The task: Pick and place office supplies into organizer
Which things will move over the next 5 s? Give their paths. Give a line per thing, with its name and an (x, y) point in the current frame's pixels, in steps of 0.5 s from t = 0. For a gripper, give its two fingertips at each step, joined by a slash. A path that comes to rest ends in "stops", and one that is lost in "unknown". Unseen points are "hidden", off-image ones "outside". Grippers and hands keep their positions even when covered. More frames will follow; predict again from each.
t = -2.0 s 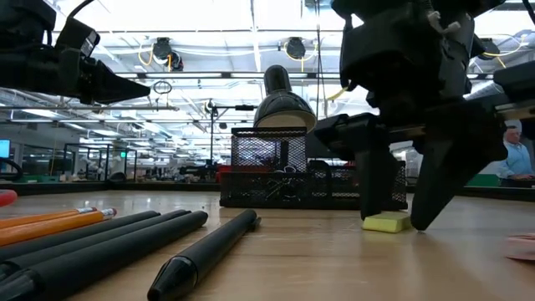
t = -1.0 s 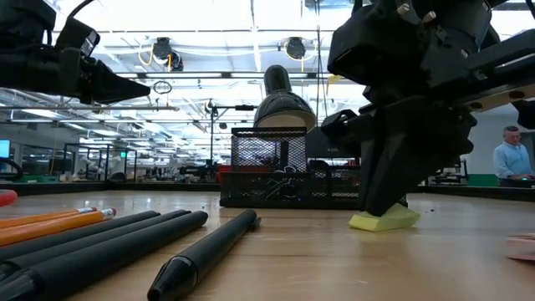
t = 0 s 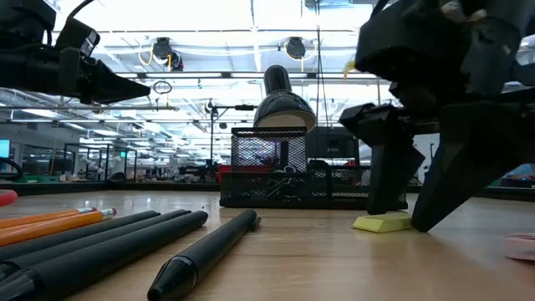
yellow eraser: (387, 222) (385, 222) (384, 222) (317, 161) (250, 99) (259, 145) (262, 163) (255, 177) (250, 186) stops
robot's right gripper: (411, 228)/(378, 215) (427, 238)/(402, 232) (407, 231)/(389, 226) (346, 142)/(335, 143) (265, 99)/(266, 99) (269, 146)/(271, 144) (275, 160)/(277, 158) (274, 160)/(277, 157) (261, 99)/(264, 100) (298, 52)/(298, 52) (323, 86)/(323, 86)

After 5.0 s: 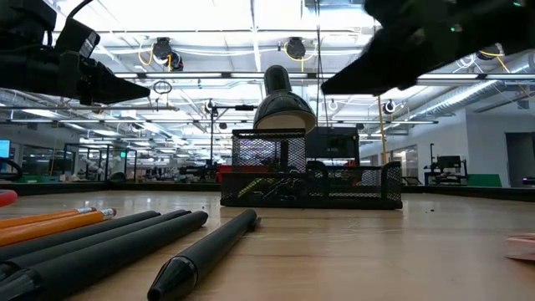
robot's left gripper: (153, 93)/(152, 92) (153, 94)/(152, 94) (152, 97)/(152, 96) (152, 97)/(152, 96) (151, 105)/(150, 104) (149, 97)/(147, 95) (147, 92)/(144, 90) (139, 52)/(135, 47) (184, 33)/(182, 27) (236, 50)/(239, 42) (276, 73)/(280, 61)
robot's right gripper: (323, 86)/(323, 86) (374, 95)/(374, 95) (389, 62)/(389, 62) (408, 61)/(408, 61) (412, 59)/(412, 59) (412, 49)/(412, 49) (412, 49)/(412, 50) (410, 48)/(409, 48) (410, 48)/(409, 48) (410, 39)/(410, 39) (410, 39)/(410, 39)

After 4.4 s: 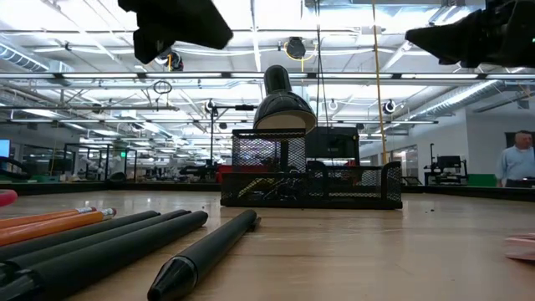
robot's left gripper: (230, 45)/(233, 37) (263, 74)/(267, 64) (286, 70)/(295, 54) (309, 20)/(319, 3) (144, 59)/(151, 49) (179, 133)/(187, 128) (97, 158)/(103, 158) (82, 158)/(92, 159) (66, 157)/(83, 159) (20, 212)/(46, 219) (34, 218)/(63, 228)
robot's right gripper: (410, 41)/(410, 41) (410, 40)/(410, 40) (411, 34)/(410, 34) (411, 34)/(410, 34) (412, 25)/(412, 25) stops

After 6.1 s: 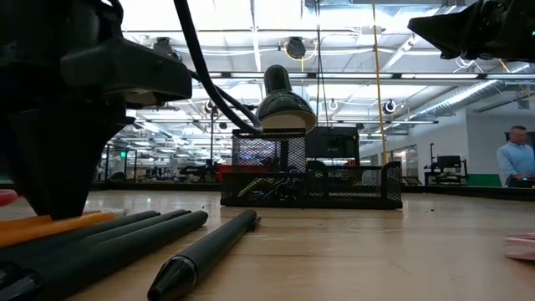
orange pencil: (45, 220) (76, 183) (107, 145) (162, 106) (224, 66) (286, 26) (295, 47) (294, 72) (292, 118) (289, 135) (286, 144)
robot's left gripper: (61, 252)/(72, 254) (107, 230)/(110, 231) (178, 143)/(181, 143) outside (274, 0)/outside outside (312, 2)/(312, 2) (307, 40)/(307, 40) (310, 95)/(310, 94) (310, 115)/(310, 114) (307, 121)/(308, 120)
robot's right gripper: (412, 29)/(411, 29) (412, 30)/(411, 30) (412, 30)/(411, 30) (411, 30)/(411, 30) (411, 30)/(411, 30) (411, 35)/(410, 35) (411, 35)/(410, 36) (408, 38)/(408, 38) stops

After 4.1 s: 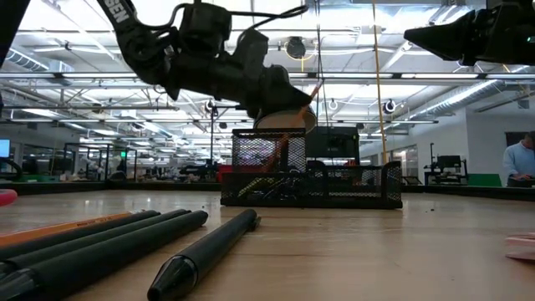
orange pencil: (292, 128) (289, 137) (286, 146) (284, 148) (281, 153) stops
robot's left gripper: (310, 101)/(311, 100) (309, 116)/(309, 116) (307, 121)/(308, 120) (305, 124)/(307, 123) (306, 122)/(311, 119) (281, 66)/(290, 62) (225, 83)/(244, 69) (189, 172)/(216, 166) (107, 185)/(135, 186) (120, 183)/(148, 184) (93, 208)/(120, 212)

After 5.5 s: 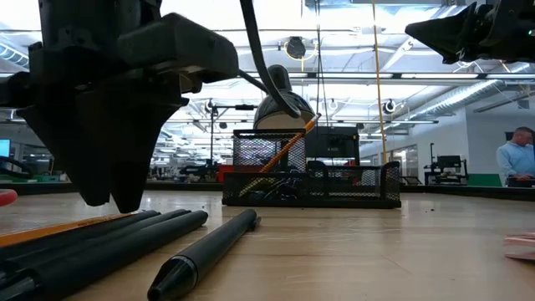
yellow eraser: (251, 186) (251, 186) (251, 186) (251, 186) (251, 186) (251, 186) (251, 186) (248, 186) (241, 186) stops
orange pencil: (66, 227) (64, 227) (62, 227) (143, 157) (225, 86) (288, 53) (276, 97) (274, 128) (270, 148) (269, 154) (269, 154)
robot's left gripper: (102, 212)/(130, 215) (85, 263)/(108, 268) (109, 268)/(113, 269) (187, 146)/(188, 146) (270, 26)/(271, 26) (309, 6)/(309, 5) (288, 54)/(288, 54) (301, 104)/(301, 104) (297, 121)/(298, 120) (301, 112)/(304, 110) (300, 102)/(308, 96)

